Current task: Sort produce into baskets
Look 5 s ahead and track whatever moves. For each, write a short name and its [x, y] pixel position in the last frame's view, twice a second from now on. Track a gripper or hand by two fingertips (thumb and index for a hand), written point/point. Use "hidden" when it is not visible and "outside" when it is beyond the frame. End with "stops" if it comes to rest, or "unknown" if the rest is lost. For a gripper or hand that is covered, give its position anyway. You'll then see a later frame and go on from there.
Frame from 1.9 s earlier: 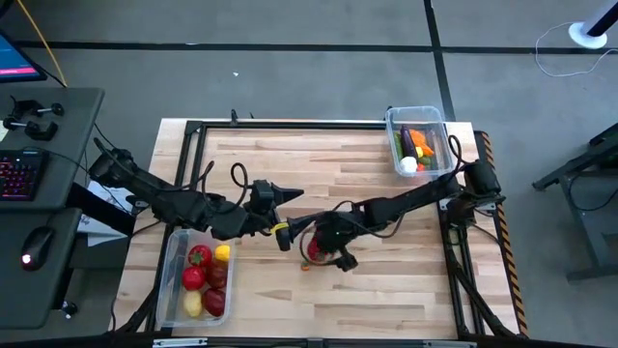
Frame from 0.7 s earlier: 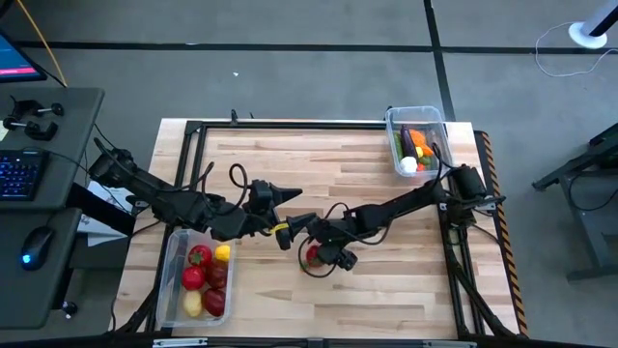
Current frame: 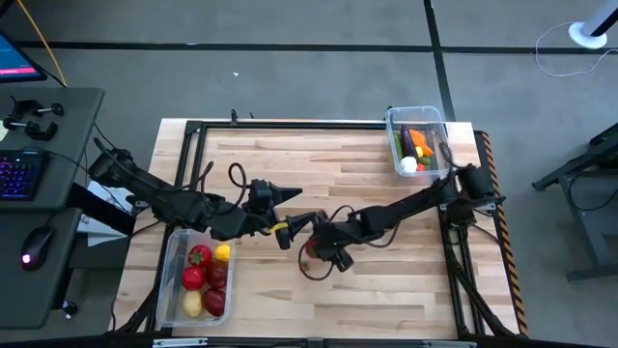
large red tomato: [316, 248] [294, 229] [242, 255] [209, 258] [210, 259] [207, 255] [210, 254] stops
robot's left gripper: [302, 190]/[315, 211] [286, 167]/[298, 190] [273, 155]/[282, 178] [274, 157]/[282, 178] [274, 157]/[282, 178] [273, 156]/[281, 177] [257, 149]/[262, 173] [279, 195]/[285, 222] [303, 227]/[315, 251] [305, 249]/[321, 268] [294, 252]/[311, 271]
robot's right gripper: [319, 255]/[311, 240] [294, 238]/[293, 219] [243, 264]/[243, 245] [207, 270]/[207, 251] [209, 273]/[207, 253] [209, 270]/[204, 244] [281, 240]/[268, 221] [348, 249]/[336, 233] [381, 243]/[380, 223] [390, 237]/[387, 215] [391, 237]/[387, 216]

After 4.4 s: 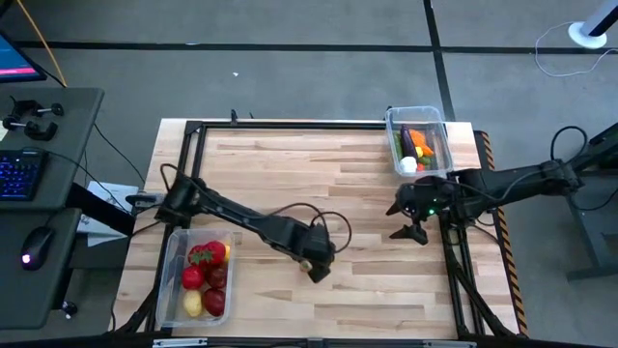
small cherry tomato: [305, 266] hidden hidden hidden hidden hidden [196, 294] stops
robot's left gripper: [306, 245]/[321, 266] [296, 253]/[313, 271] [292, 253]/[308, 272] [293, 250]/[306, 269] [301, 249]/[303, 254] [243, 264]/[245, 272] [193, 286]/[198, 299] [236, 253]/[244, 274] [252, 178]/[257, 187] [240, 185]/[240, 185] [236, 191]/[236, 191]
robot's right gripper: [390, 237]/[387, 216] [391, 237]/[387, 216] [391, 237]/[387, 216] [389, 234]/[387, 213] [382, 231]/[381, 212] [367, 199]/[368, 187] [366, 199]/[368, 187] [376, 212]/[374, 200] [388, 205]/[388, 189] [385, 193]/[387, 181] [400, 201]/[400, 188]

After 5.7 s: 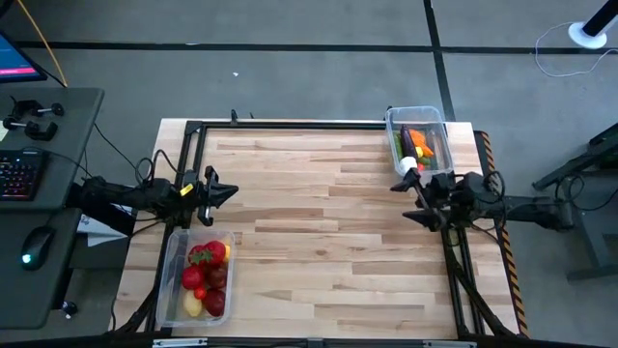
robot's right gripper: [401, 212]/[389, 190] [386, 215]/[381, 192] [384, 216]/[381, 196] [385, 219]/[382, 202] [390, 213]/[386, 196] stops

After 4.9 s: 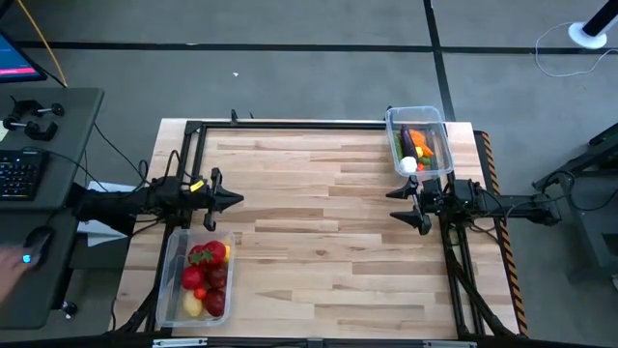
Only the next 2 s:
human hand: [4, 250]/[24, 247] [9, 251]/[27, 241] [14, 251]/[30, 234] stops

